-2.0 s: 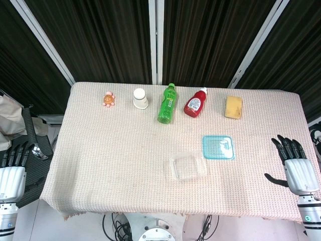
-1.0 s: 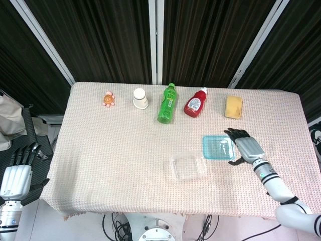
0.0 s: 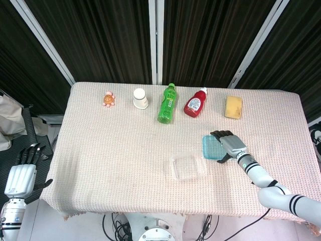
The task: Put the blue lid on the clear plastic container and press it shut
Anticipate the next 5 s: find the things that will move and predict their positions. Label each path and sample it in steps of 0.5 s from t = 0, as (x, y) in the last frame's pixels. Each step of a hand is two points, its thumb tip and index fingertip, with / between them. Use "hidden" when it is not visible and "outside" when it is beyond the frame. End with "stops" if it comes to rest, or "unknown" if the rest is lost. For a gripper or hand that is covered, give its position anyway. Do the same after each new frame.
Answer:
blue plastic lid: (218, 147) (219, 145) (216, 148) (196, 162) (183, 167) (183, 168) (184, 167) (185, 167) (186, 166) stops
right robot hand: (217, 161)/(210, 133) (216, 159)/(211, 133) (215, 163)/(206, 135) (200, 176)/(185, 149) (187, 180)/(172, 154) (186, 182)/(173, 155) (186, 181)/(174, 154) (187, 181)/(175, 155) (188, 181)/(176, 154) stops

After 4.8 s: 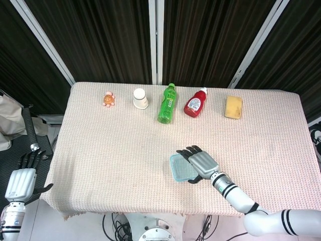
right robot hand: (188, 181)/(176, 151) (191, 182)/(179, 153) (190, 180)/(181, 155) (191, 177)/(185, 170) (190, 183)/(185, 176) (187, 181)/(182, 174) (187, 180)/(182, 173) (191, 174)/(186, 168) (190, 170)/(185, 164) (187, 168)/(183, 162) (190, 166)/(185, 160)

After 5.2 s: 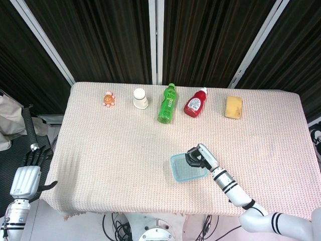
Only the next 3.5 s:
left robot hand: (57, 181)/(51, 149) (57, 181)/(51, 149) (57, 182)/(51, 149) (57, 182)/(50, 149) (56, 182)/(49, 149) (56, 182)/(49, 149) (55, 180)/(46, 147) (52, 178)/(43, 145)
right robot hand: (191, 165)/(187, 158) (193, 159)/(189, 153) (191, 161)/(187, 155) (187, 163)/(183, 156) (171, 169)/(166, 162) (167, 173)/(162, 166) (182, 172)/(177, 165) (199, 168)/(194, 160)

